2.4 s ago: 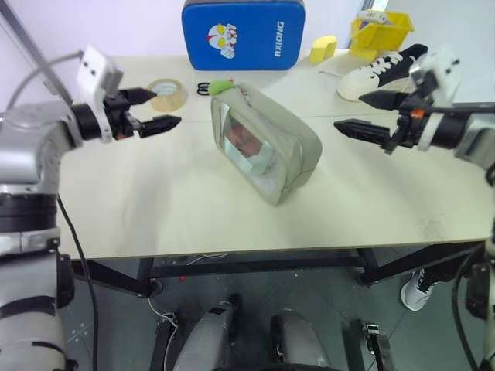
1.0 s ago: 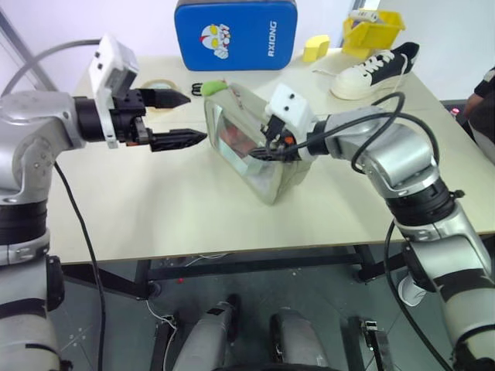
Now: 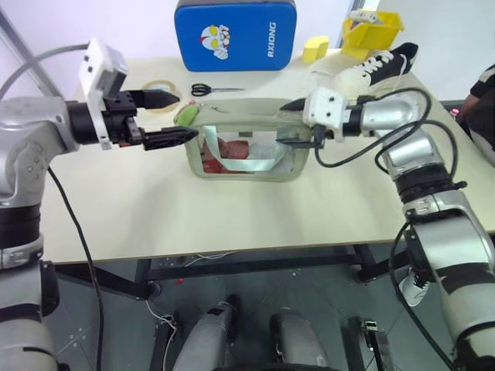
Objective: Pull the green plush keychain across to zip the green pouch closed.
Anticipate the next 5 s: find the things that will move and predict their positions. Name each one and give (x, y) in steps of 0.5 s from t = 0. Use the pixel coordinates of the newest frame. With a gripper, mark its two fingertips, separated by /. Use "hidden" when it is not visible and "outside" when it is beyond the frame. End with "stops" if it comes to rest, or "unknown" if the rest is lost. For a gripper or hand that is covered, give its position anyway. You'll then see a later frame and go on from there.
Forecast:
green pouch with clear window: (247, 139) (250, 142) (253, 143) stops
green plush keychain: (187, 114) (193, 118) (196, 118) (196, 117) (217, 101) (238, 113) (245, 114) (248, 112) (258, 99) (260, 96) (255, 97)
left gripper: (180, 99)/(199, 133) (144, 103)/(168, 126) (166, 106)/(189, 126) (189, 117)/(198, 126) (212, 104)/(217, 113) (211, 110)/(225, 138) (191, 125)/(203, 148) (201, 137)/(206, 142) stops
right gripper: (280, 108)/(275, 141) (257, 116)/(253, 139) (246, 126)/(247, 137) (245, 127)/(247, 136) (245, 128)/(247, 139) (246, 129)/(248, 139) (248, 130)/(248, 139) (249, 125)/(248, 137) (255, 99)/(244, 126) (264, 80)/(250, 114) (255, 76)/(246, 115)

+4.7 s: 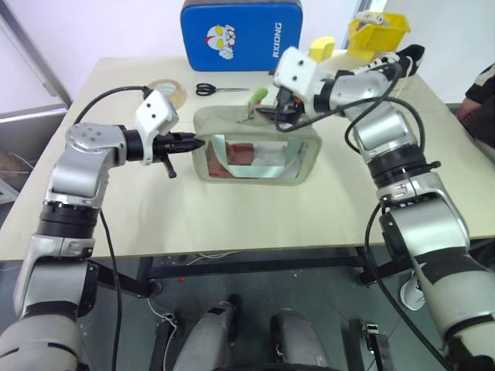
green plush keychain: (259, 97) (252, 97) (240, 100) (231, 103) (227, 105) (232, 105) (244, 102) (290, 111) (340, 117) (322, 170) (324, 164)
left gripper: (201, 137)/(206, 142) (200, 137)/(204, 142) (200, 137)/(204, 142) (200, 137)/(204, 142) (200, 137)/(204, 142) (200, 137)/(204, 142) (200, 136)/(205, 141) (207, 134)/(212, 139) (210, 139)/(214, 145) (207, 141)/(212, 147) (185, 122)/(201, 148)
right gripper: (268, 73)/(254, 109) (246, 77)/(241, 118) (238, 79)/(237, 119) (233, 83)/(238, 120) (220, 93)/(230, 122) (220, 99)/(230, 117) (241, 100)/(244, 105) (287, 99)/(290, 104) (346, 117)/(347, 123) (318, 172)/(316, 176) (374, 115)/(346, 148)

